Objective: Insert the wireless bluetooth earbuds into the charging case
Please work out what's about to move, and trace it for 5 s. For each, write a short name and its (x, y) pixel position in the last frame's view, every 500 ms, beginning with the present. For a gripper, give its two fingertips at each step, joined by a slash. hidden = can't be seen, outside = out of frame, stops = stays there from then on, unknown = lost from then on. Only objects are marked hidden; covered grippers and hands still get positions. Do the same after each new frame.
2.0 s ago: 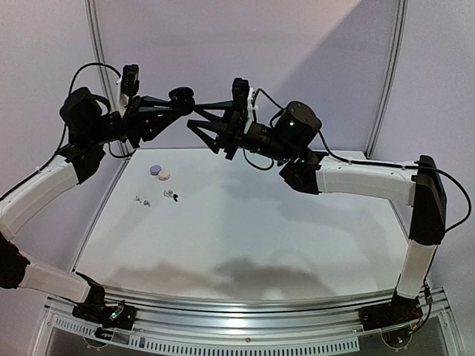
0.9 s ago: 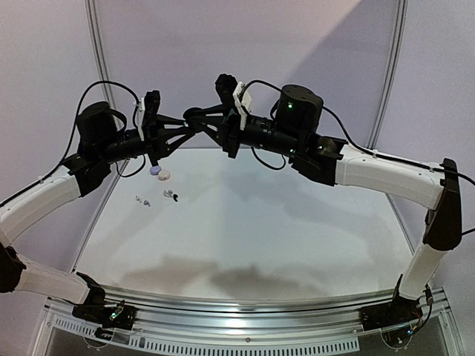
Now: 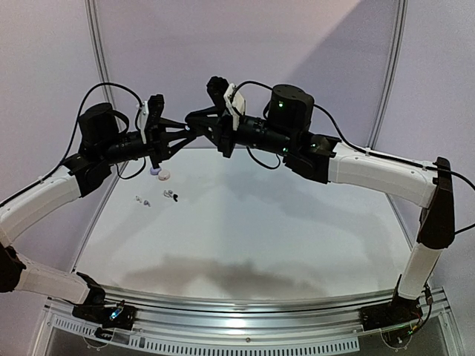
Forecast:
black charging case: (197, 123) (197, 124) (197, 125) (197, 126) (197, 127) (196, 134) (193, 146) (192, 153) stops
robot's left gripper: (193, 128)/(195, 135) (193, 131)/(195, 137) (192, 129)/(195, 136) (192, 128)/(194, 134) (192, 130)/(194, 136) (190, 134)/(191, 141) (191, 152)/(194, 159) (188, 155)/(191, 163) stops
robot's right gripper: (189, 121)/(191, 117) (189, 128)/(193, 121) (191, 124)/(194, 119) (186, 127)/(194, 117) (190, 115)/(200, 100) (205, 101)/(214, 87) (211, 121)/(220, 112) (193, 164)/(198, 154) (190, 166)/(194, 156) (189, 161)/(191, 157) (189, 159)/(192, 153)

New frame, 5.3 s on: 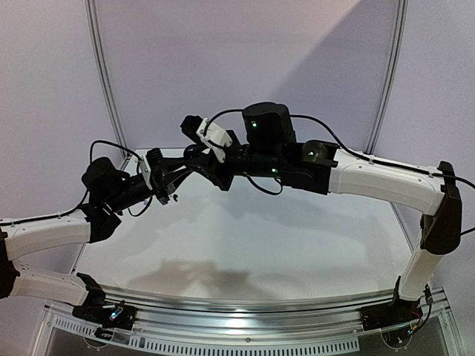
black charging case: (194, 156) (197, 158) (197, 160) (199, 164) (199, 165) (198, 164) (198, 163) (197, 159) (197, 159) (195, 157) (194, 153)
black earbud: hidden (200, 158) (200, 159) hidden hidden hidden hidden hidden hidden hidden (192, 143)
robot's right gripper: (187, 163)/(192, 154) (195, 134)/(201, 124) (191, 148)/(194, 144) (191, 160)/(192, 158) (192, 162)/(193, 159) (192, 168)/(196, 160) (193, 164)/(195, 160) (191, 159)/(195, 153) (190, 162)/(194, 155) (190, 157)/(193, 154) (191, 138)/(194, 136)

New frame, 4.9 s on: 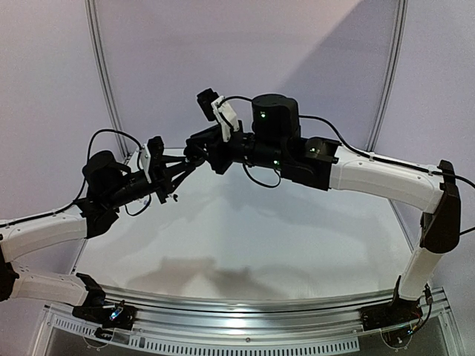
black charging case: (194, 155) (185, 140) (183, 136) (182, 136) (181, 136) (182, 137) (181, 138) (181, 138) (181, 138) (182, 140) (185, 144)
black earbud: (191, 146) (203, 131) (191, 129) (187, 131) (183, 133) hidden hidden hidden hidden hidden hidden
robot's left gripper: (190, 159)/(193, 165) (180, 145)/(185, 150) (178, 142)/(183, 148) (177, 141)/(183, 147) (177, 141)/(182, 147) (177, 142)/(183, 147) (177, 142)/(182, 148) (177, 143)/(182, 148) (177, 143)/(182, 148) (178, 145)/(183, 150) (181, 150)/(186, 155)
robot's right gripper: (190, 141)/(192, 139) (203, 124)/(206, 123) (191, 123)/(194, 123) (187, 125)/(190, 124) (185, 129)/(188, 129) (183, 131)/(187, 131) (181, 133)/(185, 133) (181, 134)/(185, 134) (180, 136)/(186, 135) (178, 136)/(190, 135) (176, 140)/(200, 135)

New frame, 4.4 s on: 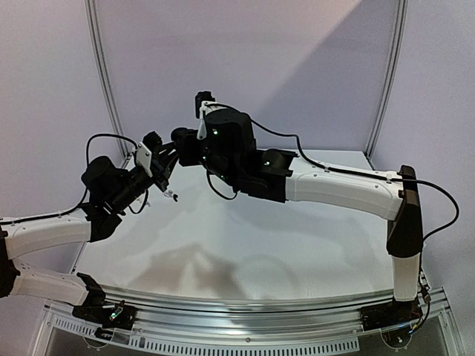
black charging case: (181, 139) (184, 143) (187, 147) (189, 147) (189, 143) (191, 140) (190, 139) (190, 138) (190, 138) (191, 137) (205, 131)
robot's left gripper: (177, 144)/(183, 149) (180, 149)/(184, 153) (182, 151)/(187, 156) (185, 154)/(187, 159) (187, 148)/(186, 154) (189, 145)/(188, 152) (189, 145)/(188, 151) (188, 144)/(187, 150) (189, 144)/(188, 150) (189, 143)/(188, 151) (193, 146)/(193, 160)
robot's right gripper: (178, 136)/(188, 135) (176, 140)/(197, 137) (176, 128)/(209, 119) (205, 132)/(224, 119) (206, 155)/(213, 141) (197, 155)/(200, 146) (195, 149)/(197, 144) (194, 151)/(196, 145) (194, 151)/(196, 146) (195, 150)/(197, 145) (202, 146)/(205, 141)

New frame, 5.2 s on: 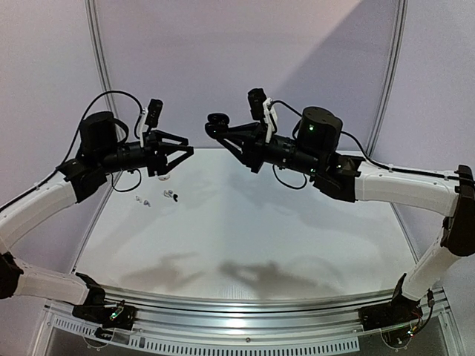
black charging case: (217, 126) (231, 133) (234, 137) (234, 140) (234, 140) (234, 142) (234, 143) stops
robot's left gripper: (186, 141)/(191, 150) (178, 165)/(185, 167) (176, 179)/(185, 184) (174, 188)/(180, 191) (173, 194)/(178, 196) (171, 199)/(175, 202) (173, 198)/(178, 200) stops
robot's right gripper: (220, 136)/(223, 132) (236, 142)/(240, 138) (236, 146)/(241, 143) (235, 149)/(240, 146) (235, 151)/(240, 147) (235, 152)/(240, 148) stops

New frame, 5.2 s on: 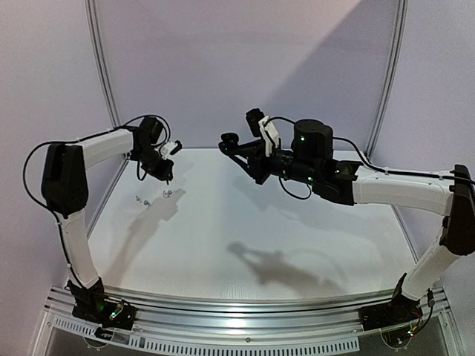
black charging case: (229, 144) (205, 140) (185, 135) (186, 126) stops
black earbud: (168, 181) hidden hidden (166, 113) (179, 120) (180, 119) stops
robot's left gripper: (168, 177)/(171, 179) (152, 102)/(156, 104) (159, 105)/(164, 107) (159, 107)/(164, 107) (175, 117)/(179, 118) (175, 112)/(179, 113) (176, 113)/(180, 114) (175, 113)/(180, 114) (175, 114)/(179, 114) (177, 115)/(181, 116) (178, 116)/(182, 118)
robot's right gripper: (231, 153)/(235, 150) (204, 151)/(209, 146) (187, 146)/(193, 141) (187, 133)/(192, 128) stops

